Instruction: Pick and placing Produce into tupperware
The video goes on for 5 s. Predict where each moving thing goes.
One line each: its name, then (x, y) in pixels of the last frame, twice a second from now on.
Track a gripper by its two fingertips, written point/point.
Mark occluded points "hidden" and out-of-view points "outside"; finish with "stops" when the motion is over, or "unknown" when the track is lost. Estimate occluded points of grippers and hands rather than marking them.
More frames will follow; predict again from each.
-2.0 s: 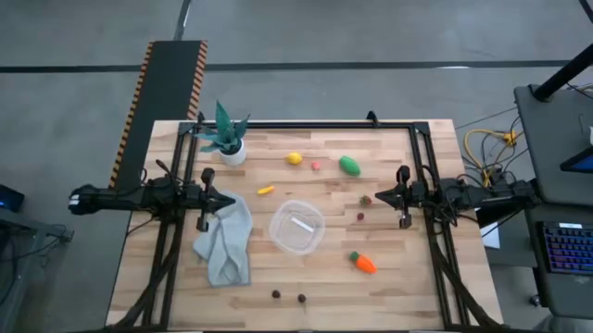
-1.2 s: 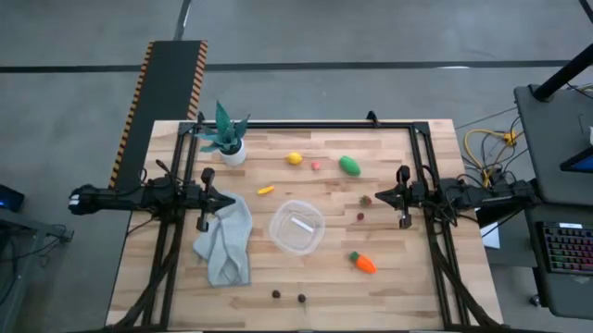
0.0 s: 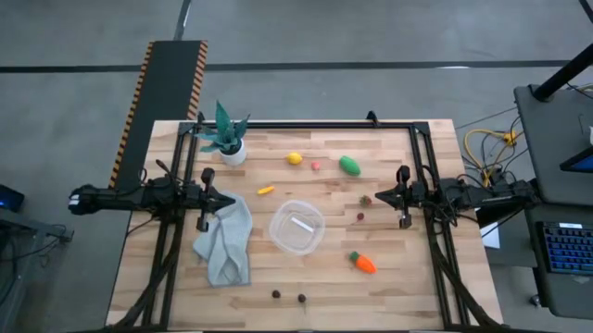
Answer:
robot's right gripper: (375, 195)/(375, 195) (375, 195)/(375, 195) (375, 195)/(375, 195) (375, 195)/(375, 195) (375, 195)/(375, 195) (375, 193)/(375, 193) (368, 198)/(370, 183) (361, 193)/(366, 178) (360, 199)/(364, 185) (360, 201)/(364, 189) (360, 203)/(364, 191)

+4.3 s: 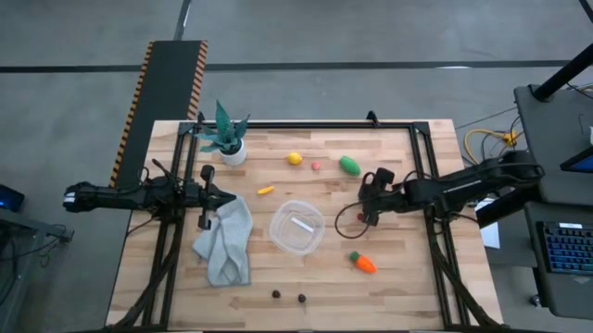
robot's right gripper: (360, 200)/(364, 187) (359, 203)/(363, 190) (359, 203)/(362, 191) (358, 203)/(362, 191) (359, 199)/(361, 195) (360, 197)/(360, 197) (338, 202)/(338, 202) (309, 214)/(309, 214) (302, 222)/(302, 222) stops

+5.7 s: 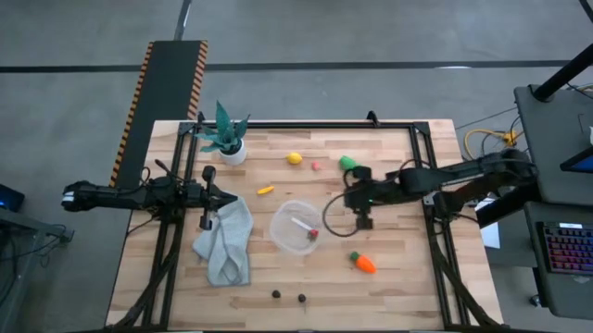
dark red toy raspberry: hidden (360, 216) hidden hidden hidden hidden hidden hidden hidden hidden (310, 227)
robot's right gripper: (345, 206)/(345, 200) (360, 217)/(361, 203) (361, 223)/(361, 209) (359, 223)/(359, 211) (360, 222)/(360, 217) (359, 220)/(359, 219) (338, 217)/(338, 216) (318, 219)/(317, 218) (311, 225)/(310, 223) (311, 224)/(310, 219) (322, 222)/(320, 215)

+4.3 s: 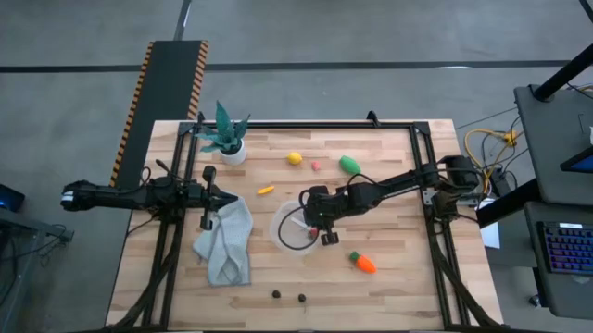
robot's right gripper: (311, 223)/(310, 220) (311, 225)/(310, 218) (343, 227)/(342, 216) (364, 245)/(367, 229) (373, 266)/(379, 253) (360, 270)/(369, 253) (361, 269)/(368, 249) (362, 269)/(369, 251) (360, 269)/(367, 251) (361, 265)/(364, 257) (359, 262)/(362, 254)

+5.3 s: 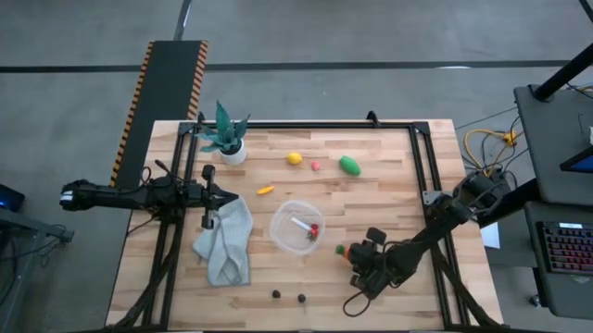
orange toy carrot: (349, 255) (330, 240) (313, 225) (300, 213) (300, 216) stops
robot's right gripper: (350, 259)/(353, 251) (330, 243)/(333, 234) (309, 222)/(311, 214) (301, 221)/(302, 213) (301, 223)/(302, 215) (300, 224)/(302, 213) (282, 214)/(283, 200) (299, 169)/(302, 153) (359, 155)/(363, 140) (354, 174)/(359, 157) (346, 176)/(350, 161)

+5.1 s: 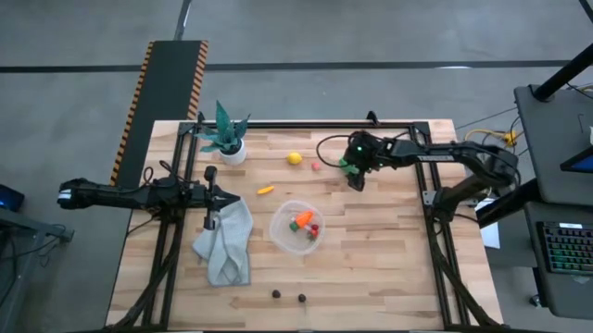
green toy vegetable: (349, 166) (349, 166) (348, 163) (346, 165) (328, 189) (301, 220) (292, 232) (294, 238) stops
robot's right gripper: (345, 176)/(350, 161) (345, 175)/(350, 161) (345, 172)/(347, 163) (345, 167)/(347, 158) (325, 206)/(325, 196) (295, 230)/(295, 219) (292, 241)/(292, 230) (295, 248)/(294, 233) (294, 244)/(293, 225) (293, 210)/(292, 191) (309, 158)/(314, 144)

